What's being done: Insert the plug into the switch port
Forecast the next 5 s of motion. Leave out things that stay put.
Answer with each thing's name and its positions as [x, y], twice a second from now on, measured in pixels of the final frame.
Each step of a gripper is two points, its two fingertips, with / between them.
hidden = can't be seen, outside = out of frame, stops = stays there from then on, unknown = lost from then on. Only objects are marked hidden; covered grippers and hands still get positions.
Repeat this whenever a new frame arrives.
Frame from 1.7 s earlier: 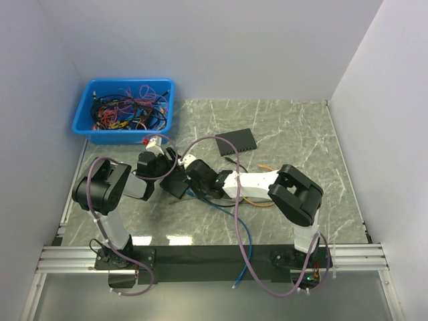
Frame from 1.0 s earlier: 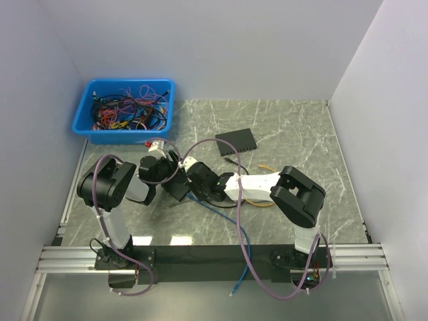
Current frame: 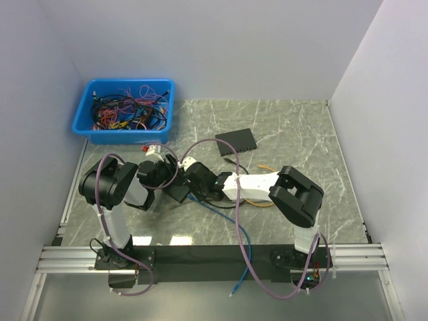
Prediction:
robot's left gripper: [181, 166]/[190, 165] [179, 165]/[188, 162] [177, 164]/[186, 161] [175, 160]/[185, 156] [169, 165]/[180, 160] [157, 158]/[169, 152] [145, 175]/[158, 167] [139, 180]/[155, 171] [135, 182]/[150, 171] [132, 183]/[146, 171] [131, 184]/[144, 171]
robot's right gripper: [196, 193]/[197, 192] [195, 189]/[196, 188] [193, 189]/[194, 188] [190, 188]/[191, 187] [178, 173]/[183, 169] [171, 192]/[175, 187] [164, 201]/[167, 197] [162, 205]/[167, 197] [170, 214]/[175, 206] [166, 209]/[171, 200] [165, 209]/[170, 200]

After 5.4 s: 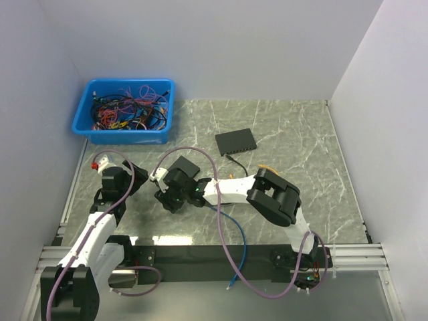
blue ethernet cable: [239, 225] [238, 227] [235, 229] [237, 223] [244, 220] [245, 219] [245, 219] [245, 219] [246, 219] stops
grey ethernet cable: [217, 199] [217, 203] [214, 211] [217, 209] [221, 206] [221, 206] [221, 206] [221, 206] [221, 205] stops
yellow ethernet cable: [270, 204] [270, 204] [270, 206] [270, 211] [272, 216] stops
robot's left gripper: [132, 184]/[145, 171] [132, 184]/[146, 171] [132, 184]/[146, 171] [135, 178]/[148, 168] [156, 167]/[165, 166] [178, 174]/[183, 178] [178, 171]/[182, 174] [181, 171]/[184, 173] [182, 167]/[183, 167] [181, 162]/[181, 162] [183, 163]/[183, 163]
robot's right gripper: [165, 207]/[171, 199] [170, 203]/[171, 200] [168, 206]/[169, 204] [170, 190]/[171, 189] [183, 182]/[184, 181] [185, 178]/[185, 177] [184, 178]/[185, 178] [184, 179]/[184, 179] [184, 180]/[189, 174] [187, 173]/[195, 165] [187, 176]/[195, 170]

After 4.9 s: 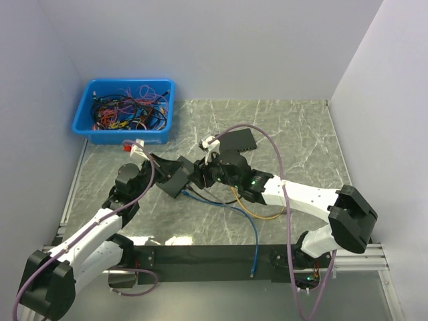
yellow ethernet cable: [273, 217] [274, 218] [277, 221] [279, 225] [282, 229] stops
robot's left gripper: [182, 162]/[182, 162] [186, 164]/[187, 164] [184, 166]/[189, 163] [168, 162]/[181, 156] [166, 161]/[179, 155] [172, 163]/[184, 158] [173, 162]/[184, 157] [175, 161]/[185, 157] [176, 161]/[186, 157] [181, 163]/[190, 160] [178, 167]/[188, 163]
robot's right gripper: [187, 177]/[195, 170] [188, 175]/[193, 171] [189, 174]/[191, 173] [198, 170]/[200, 169] [204, 181]/[206, 180] [199, 184]/[201, 183] [197, 186]/[198, 185] [196, 187]/[197, 186] [196, 186]/[198, 185] [195, 184]/[197, 183] [194, 181]/[196, 180]

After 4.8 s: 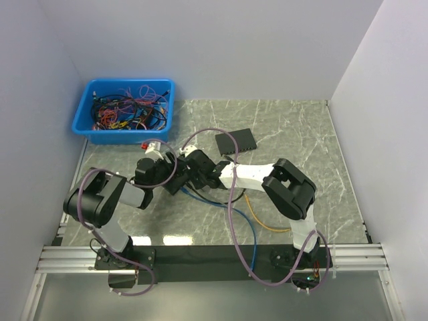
black network switch: [176, 174] [175, 173] [175, 173] [178, 173] [181, 173] [182, 172] [182, 172] [184, 173] [185, 174] [185, 173] [180, 174]
blue ethernet cable: [245, 216] [244, 215] [244, 215] [247, 214] [252, 213] [253, 212] [253, 212] [253, 213] [253, 214] [253, 214] [238, 220]
grey ethernet cable: [225, 205] [225, 205] [225, 205] [228, 203] [232, 201] [233, 200] [234, 200] [234, 201] [235, 202] [235, 202] [224, 211]
robot's left gripper: [181, 166]/[191, 164] [166, 159]/[177, 154] [169, 161]/[179, 156] [175, 161]/[184, 157] [178, 162]/[187, 159] [179, 161]/[188, 159] [178, 161]/[188, 158] [173, 162]/[185, 156] [159, 165]/[171, 158] [164, 187]/[175, 179] [165, 178]/[176, 171]
robot's right gripper: [195, 182]/[196, 181] [194, 180]/[195, 179] [194, 180]/[195, 179] [197, 180]/[198, 179] [199, 179]/[201, 178] [198, 178]/[200, 177] [199, 177]/[200, 176] [186, 175]/[193, 169] [191, 157]/[202, 152] [190, 163]/[202, 159] [192, 167]/[202, 165]

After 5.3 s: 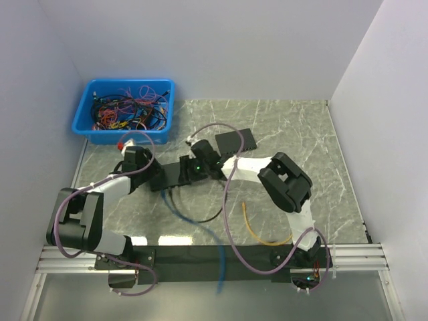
black network switch: [169, 176] [158, 179] [162, 179] stops
blue ethernet cable: [209, 232] [165, 249] [165, 252] stops
black ethernet cable: [204, 221] [180, 237] [182, 239] stops
grey ethernet cable: [203, 229] [164, 251] [158, 251] stops
yellow ethernet cable: [274, 244] [267, 247] [267, 247] [267, 247] [267, 247] [267, 247] [267, 247] [267, 247] [267, 247] [266, 246] [258, 232]
robot's left gripper: [150, 175]/[162, 167] [139, 172]/[151, 163] [142, 166]/[153, 157] [141, 165]/[153, 156] [147, 167]/[158, 159] [149, 166]/[160, 159] [151, 167]/[161, 159] [151, 167]/[162, 159] [152, 167]/[163, 160] [152, 167]/[163, 160] [162, 166]/[173, 160]
robot's right gripper: [178, 181]/[189, 179] [167, 191]/[177, 187] [188, 170]/[201, 165] [229, 200]/[240, 198] [237, 210]/[251, 209] [231, 213]/[251, 211] [229, 215]/[249, 213] [229, 219]/[247, 216] [232, 218]/[242, 216] [234, 216]/[234, 216] [224, 201]/[224, 201]

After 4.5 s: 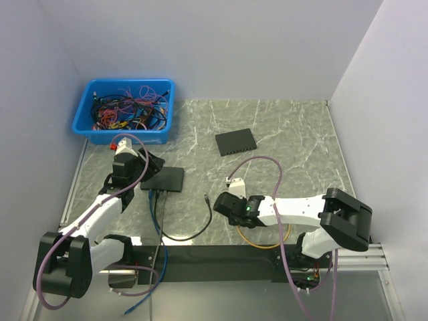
yellow ethernet cable: [267, 247] [259, 233] [252, 223] [250, 220] [255, 217] [255, 217] [255, 216] [250, 213] [243, 210] stops
robot's left gripper: [152, 167]/[163, 160] [159, 166]/[170, 160] [190, 166]/[195, 166] [209, 187]/[211, 184] [219, 161]/[224, 163] [220, 170]/[228, 172] [227, 171]/[228, 172] stops
robot's right gripper: [233, 217]/[235, 216] [226, 205]/[226, 205] [224, 193]/[224, 193] [221, 193]/[221, 193] [228, 185]/[228, 185] [227, 186]/[227, 186] [227, 186]/[227, 186] [226, 181]/[236, 175] [224, 183]/[227, 180] [223, 184]/[224, 182] [223, 183]/[224, 182]

